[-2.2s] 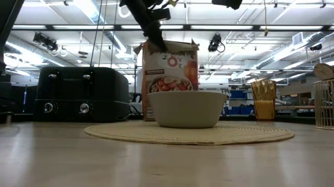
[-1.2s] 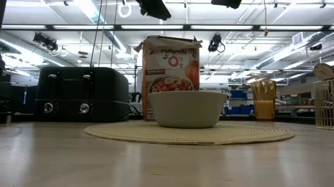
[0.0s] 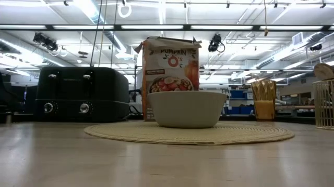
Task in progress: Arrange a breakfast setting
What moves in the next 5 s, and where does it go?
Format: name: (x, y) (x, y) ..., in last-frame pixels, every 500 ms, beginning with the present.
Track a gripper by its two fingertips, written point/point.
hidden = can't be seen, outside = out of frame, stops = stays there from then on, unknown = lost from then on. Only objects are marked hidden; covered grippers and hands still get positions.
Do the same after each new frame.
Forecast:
pink plate: hidden hidden hidden hidden (321, 39) (279, 23) (261, 16) (223, 23) (117, 72) (81, 112) (72, 120)
robot's left gripper: outside outside outside outside outside outside outside outside (63, 70)/(60, 71) (73, 118)/(70, 120) (67, 125)/(59, 131)

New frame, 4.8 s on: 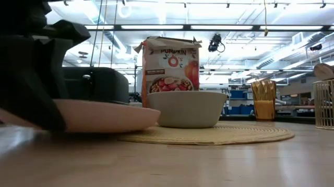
pink plate: (73, 116) (70, 125) stops
bagel half: hidden hidden hidden hidden hidden hidden hidden hidden hidden (114, 50) (95, 15)
robot's left gripper: (69, 123)/(63, 128) (77, 96)/(65, 101) outside outside (93, 38)/(109, 38) (107, 62)/(121, 62) (106, 80)/(121, 78) (113, 77)/(123, 75) (111, 76)/(114, 75) (111, 55)/(114, 54) (93, 7)/(95, 4)

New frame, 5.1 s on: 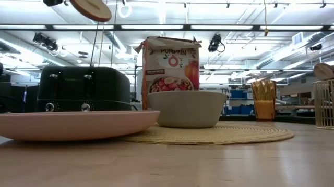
bagel half: (91, 7) (77, 33) (63, 60) (77, 77) (83, 104) (79, 115) stops
spoon with lavender handle: (330, 90) (330, 90) (330, 90) (330, 90) (330, 90) (330, 90) (330, 90) (330, 90) (330, 90) (332, 88) (320, 87)
gold wire utensil holder: (330, 105) (330, 105) (330, 105) (330, 105) (330, 105) (330, 105) (330, 105) (330, 105) (330, 105) (329, 105) (317, 104)
robot's left gripper: (89, 3)/outside (87, 9)/(88, 2) (68, 50)/(70, 44) (81, 73)/(84, 67) (84, 96)/(89, 88) (76, 77)/(82, 57) (103, 14)/outside (106, 17)/outside stops
robot's right gripper: outside outside outside outside outside outside (315, 45)/(331, 42) (325, 70)/outside (328, 68)/(332, 65) (332, 62)/(333, 62) (329, 58)/(330, 58)

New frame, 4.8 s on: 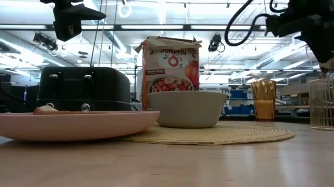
spoon with lavender handle: (331, 86) (303, 87) (289, 76) (276, 58) (261, 29) (252, 3) hidden hidden hidden hidden hidden
gold wire utensil holder: (327, 105) (302, 103) (302, 103) (293, 104) (288, 104) stops
robot's left gripper: (106, 17)/outside (106, 17)/outside (105, 16)/outside (102, 13)/outside outside outside outside outside outside outside outside
robot's right gripper: (332, 58)/(333, 58) (311, 53)/(312, 53) (299, 43)/(299, 43) (281, 48)/(281, 48) (258, 2)/(258, 2) outside outside outside outside outside outside

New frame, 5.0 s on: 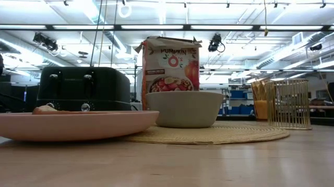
spoon with lavender handle: hidden hidden hidden (250, 52) (250, 66) (262, 74) (269, 79) (254, 103) (253, 111) (248, 118) (248, 124)
gold wire utensil holder: (288, 104) (288, 104) (288, 104) (288, 104) (288, 104) (299, 104) (316, 104) (317, 104) stops
robot's right gripper: outside outside outside (233, 19)/(238, 22) (247, 71)/(253, 72) (267, 83)/(272, 82) (261, 72)/(266, 72) (253, 113)/(258, 113) (252, 117)/(257, 117) (246, 124)/(253, 124) (219, 76)/(236, 82)

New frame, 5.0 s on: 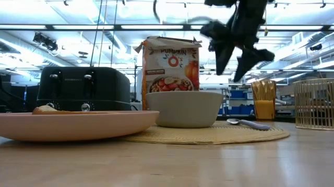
white bowl: (184, 109) (185, 109) (181, 109) (177, 109) (177, 109) (181, 109) (185, 109) stops
robot's right gripper: (219, 76)/(236, 82) (207, 96)/(216, 95) (196, 97)/(203, 99) (194, 53)/(199, 60) (200, 74)/(192, 79) (228, 94)/(212, 99) (216, 59)/(209, 66) (244, 55)/(253, 56) (254, 77)/(262, 76) (255, 85)/(259, 85) (258, 79)/(259, 79)

